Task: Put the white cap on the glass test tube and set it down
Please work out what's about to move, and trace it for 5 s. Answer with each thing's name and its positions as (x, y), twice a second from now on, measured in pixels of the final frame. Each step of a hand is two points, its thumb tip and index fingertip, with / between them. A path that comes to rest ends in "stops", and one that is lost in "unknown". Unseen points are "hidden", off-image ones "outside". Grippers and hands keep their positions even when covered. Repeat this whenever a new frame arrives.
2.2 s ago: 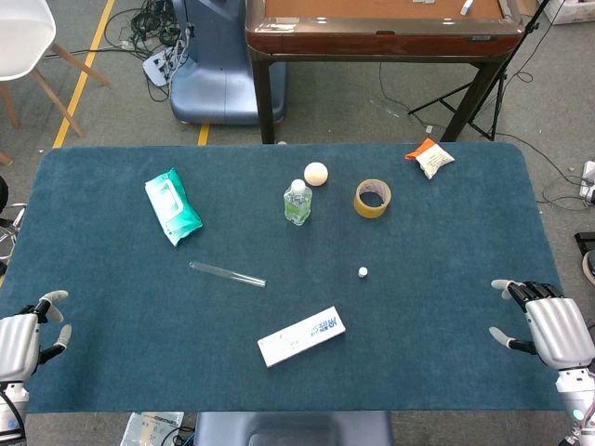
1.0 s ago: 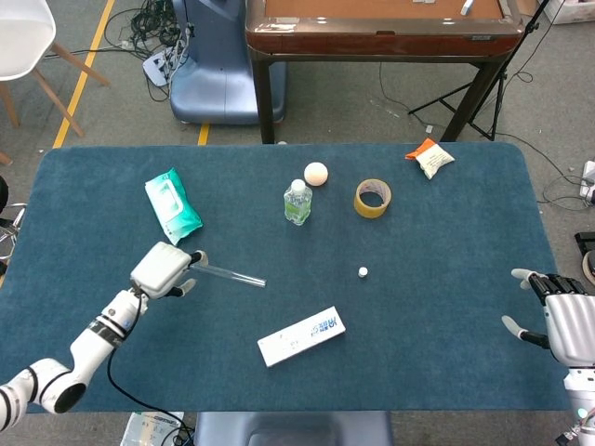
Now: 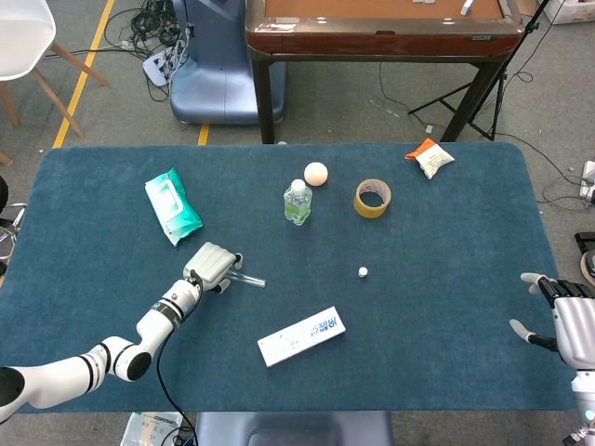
glass test tube: (228, 274) (228, 274) (227, 275) (225, 269) (215, 266) (205, 272) (202, 275) stops
left robot hand: (228, 282)/(239, 266) (229, 282)/(238, 269) (230, 281)/(236, 270) (229, 275)/(234, 264) (220, 273)/(225, 261) (211, 277)/(216, 265) (208, 281)/(213, 269) stops
right robot hand: (511, 321)/(522, 276) (514, 323)/(525, 279) (516, 324)/(527, 280) (509, 320)/(518, 279) (474, 304)/(476, 268) (422, 288)/(421, 260) (387, 281)/(386, 261) (372, 279)/(371, 264) (366, 278)/(365, 265) stops

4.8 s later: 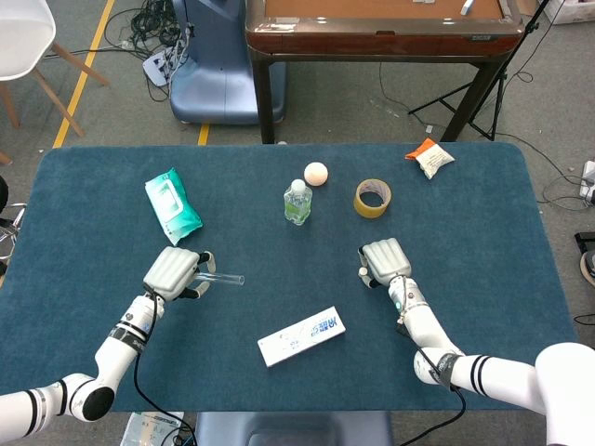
glass test tube: (202, 276) (201, 276) (199, 270) (212, 264) (228, 270) (241, 277) (247, 280) stops
small white cap: (363, 272) (363, 272) (352, 271) (319, 271) (302, 273) (293, 276) (292, 274) (292, 275) (290, 276) stops
left robot hand: (208, 282)/(213, 271) (207, 282)/(212, 271) (206, 277)/(211, 265) (220, 269)/(225, 256) (235, 275)/(240, 262) (249, 282)/(254, 269) (254, 286)/(258, 273) stops
right robot hand: (363, 277)/(363, 267) (362, 277)/(363, 267) (351, 277)/(353, 266) (320, 278)/(321, 265) (305, 281)/(305, 266) (296, 283)/(296, 269) (295, 282)/(295, 267) (295, 283)/(295, 268) (292, 283)/(292, 268) stops

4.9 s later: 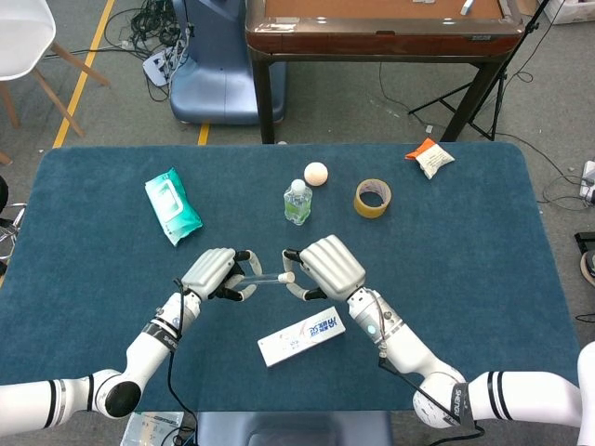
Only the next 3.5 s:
glass test tube: (248, 280) (248, 280) (246, 277) (230, 273) (224, 273) stops
small white cap: (286, 278) (288, 277) (290, 280) (271, 278) (263, 279) stops
left robot hand: (255, 286)/(258, 273) (255, 286)/(258, 273) (251, 283)/(255, 271) (233, 279)/(237, 267) (227, 279)/(231, 267) (224, 279)/(230, 260) (191, 274)/(199, 246) (148, 266)/(152, 238)
right robot hand: (288, 284)/(288, 270) (290, 283)/(290, 269) (294, 294)/(277, 251) (334, 282)/(320, 234) (369, 281)/(358, 231) (395, 279)/(388, 228) (432, 280)/(429, 229) (468, 288)/(467, 237)

